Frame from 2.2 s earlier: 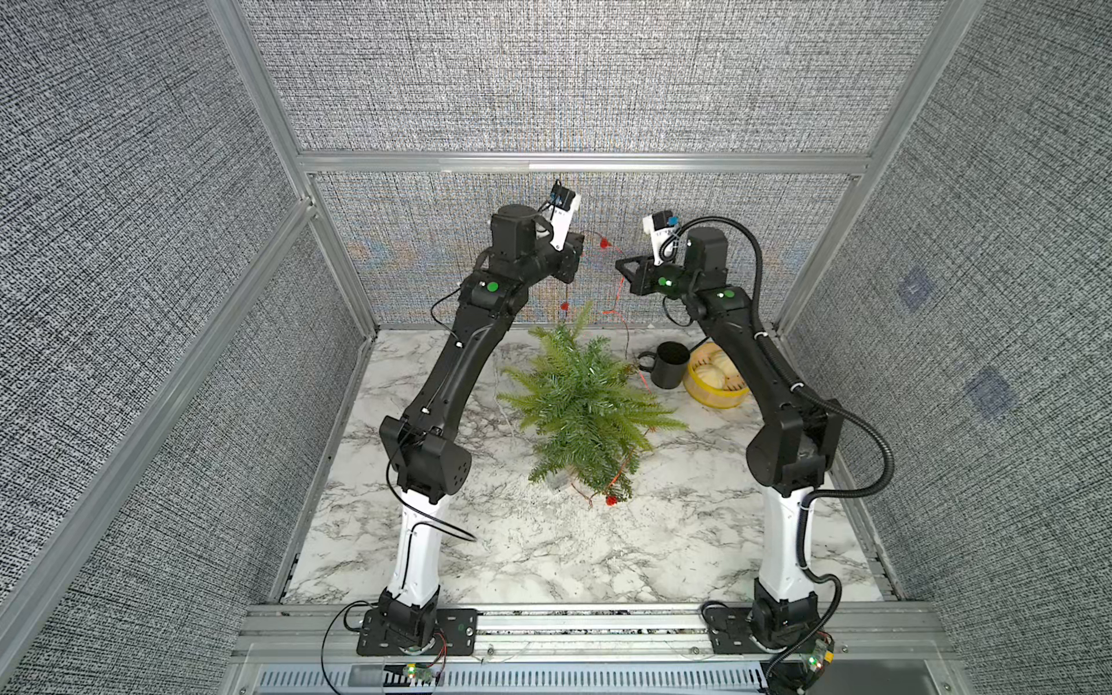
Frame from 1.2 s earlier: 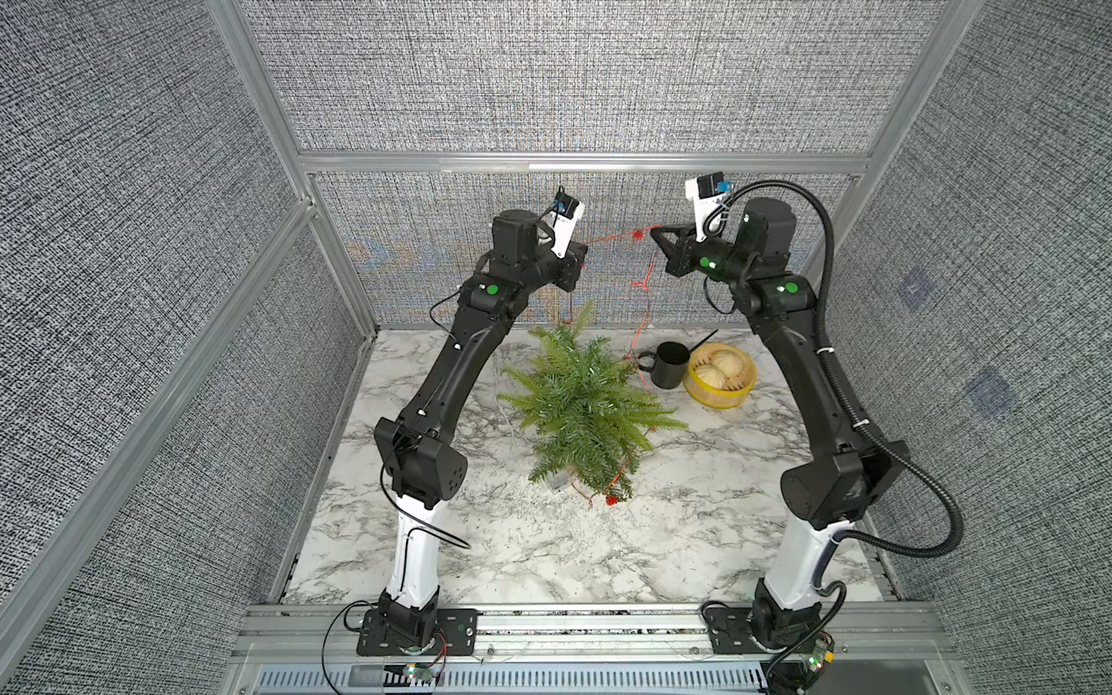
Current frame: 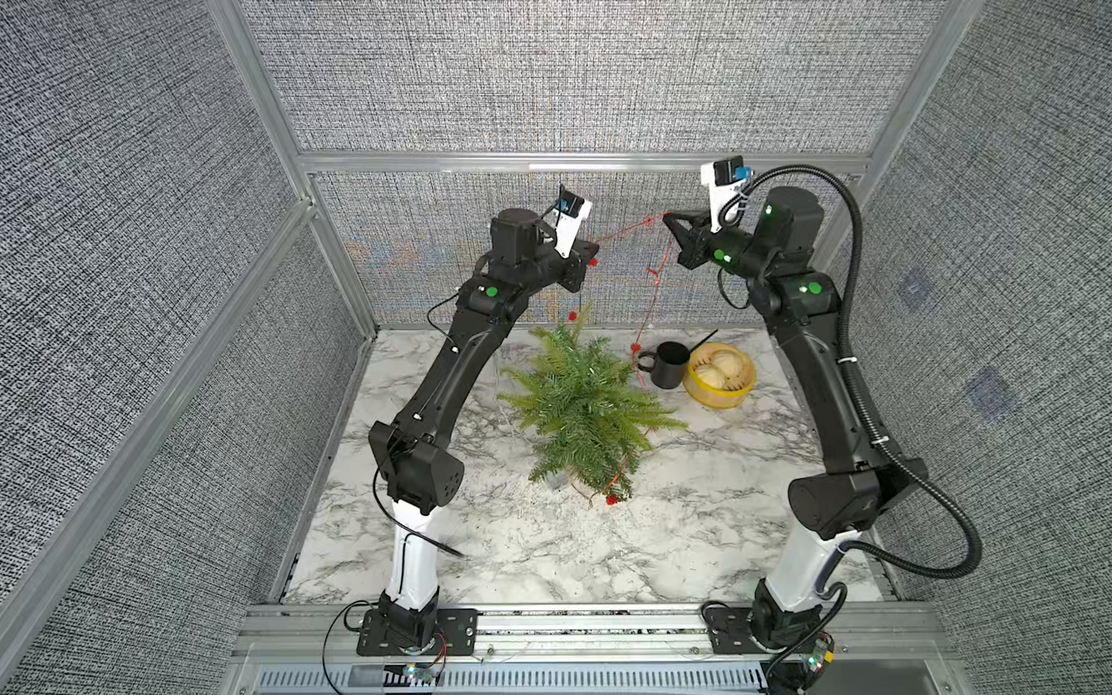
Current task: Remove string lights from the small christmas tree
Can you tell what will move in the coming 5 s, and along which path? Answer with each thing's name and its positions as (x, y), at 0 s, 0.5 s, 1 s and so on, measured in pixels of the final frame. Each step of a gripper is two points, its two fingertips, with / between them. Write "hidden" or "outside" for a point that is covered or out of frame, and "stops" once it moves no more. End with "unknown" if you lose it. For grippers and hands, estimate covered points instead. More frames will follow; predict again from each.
red string lights: (620, 321) (624, 320) (631, 323) (649, 347) (660, 357) (665, 360) (671, 363) (684, 371) (696, 382) (703, 397) (700, 445)
robot's left gripper: (593, 246)/(593, 246) (594, 243)/(595, 243) (571, 246)/(596, 258) (550, 255)/(584, 269) (497, 313)/(535, 321) (482, 421)/(513, 421) (502, 480)/(525, 476) (513, 481)/(535, 477) (518, 481)/(539, 477) (520, 494)/(540, 490) (520, 497)/(540, 492)
robot's right gripper: (670, 213)/(670, 212) (672, 209)/(673, 209) (687, 206)/(687, 206) (690, 216)/(691, 215) (699, 221)/(700, 221) (703, 226)/(703, 226) (714, 230)/(715, 229) (737, 241)/(738, 241) (774, 255)/(776, 254) (781, 281)/(782, 281) (792, 339)/(793, 339)

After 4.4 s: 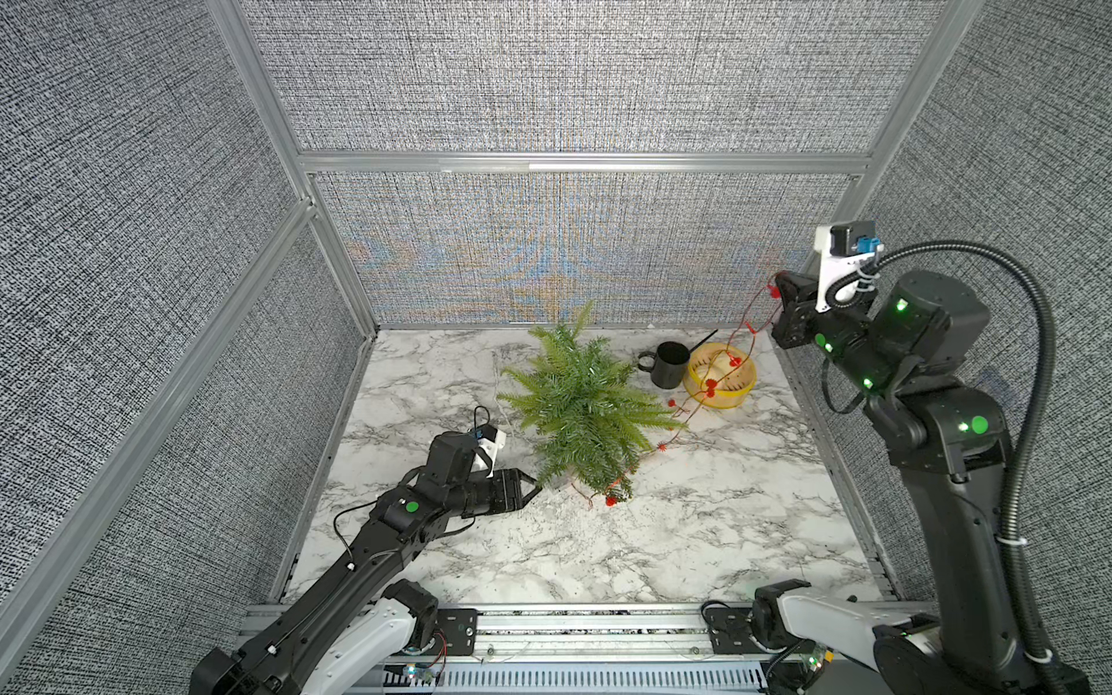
red string lights: (704, 391) (701, 439) (697, 478) (689, 491) (682, 496) (677, 493) stops
robot's right gripper: (779, 275)/(780, 275) (795, 325)/(797, 325) (755, 424)/(756, 424) (723, 448)/(724, 448) (698, 471)/(699, 471) (681, 452)/(687, 454) (694, 427)/(717, 433) (683, 471)/(705, 471) (626, 520)/(640, 506) (623, 500)/(630, 492) (630, 492)/(630, 491)

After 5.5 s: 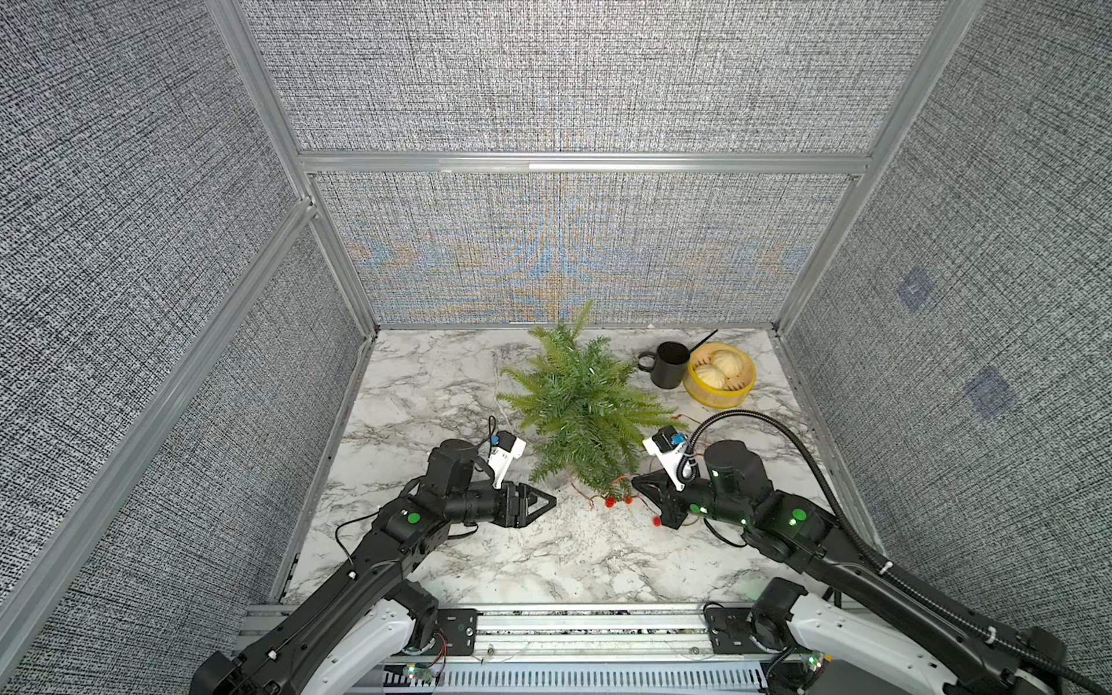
red string lights: (671, 492) (668, 491) (665, 490) (665, 488) (671, 485) (671, 483) (657, 482) (652, 484) (665, 489) (683, 487) (695, 474)
robot's left gripper: (538, 499)/(555, 503) (557, 484)/(569, 497) (567, 485)/(578, 502) (566, 477)/(578, 495) (559, 463)/(574, 481) (557, 460)/(573, 479) (548, 459)/(566, 476) (540, 455)/(559, 471) (538, 453)/(559, 467) stops
robot's right gripper: (632, 483)/(633, 483) (627, 484)/(628, 483) (616, 484)/(616, 484) (617, 487)/(617, 486) (658, 485)/(659, 484) (681, 472)/(682, 472) (629, 449)/(629, 448) (606, 464)/(607, 463) (651, 480)/(652, 479) (698, 468)/(698, 467) (747, 412)/(748, 412)

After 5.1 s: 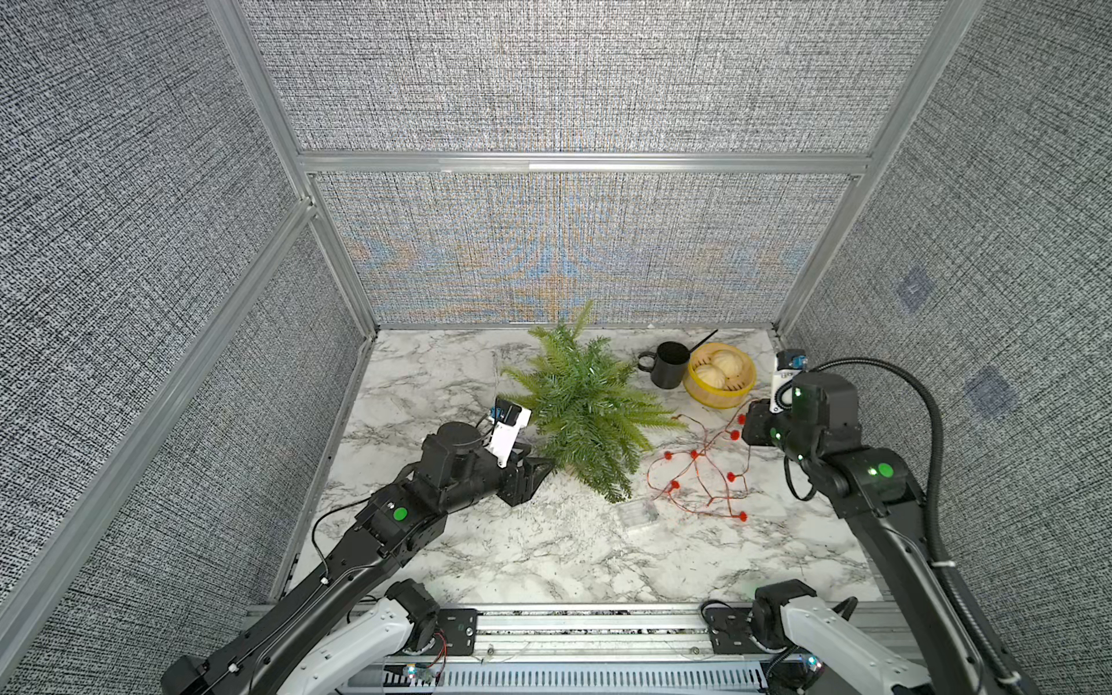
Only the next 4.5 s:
robot's left gripper: (532, 449)/(554, 463) (529, 454)/(552, 468) (523, 457)/(546, 470) (515, 459)/(542, 471) (506, 457)/(536, 468) (483, 459)/(516, 463) (437, 452)/(473, 446) (389, 437)/(427, 428) (407, 422)/(438, 419) (406, 422)/(448, 419)
robot's right gripper: (754, 404)/(755, 404) (772, 360)/(773, 360) (736, 404)/(737, 405) (716, 452)/(732, 457) (744, 417)/(777, 425) (726, 435)/(756, 441) (705, 421)/(748, 423) stops

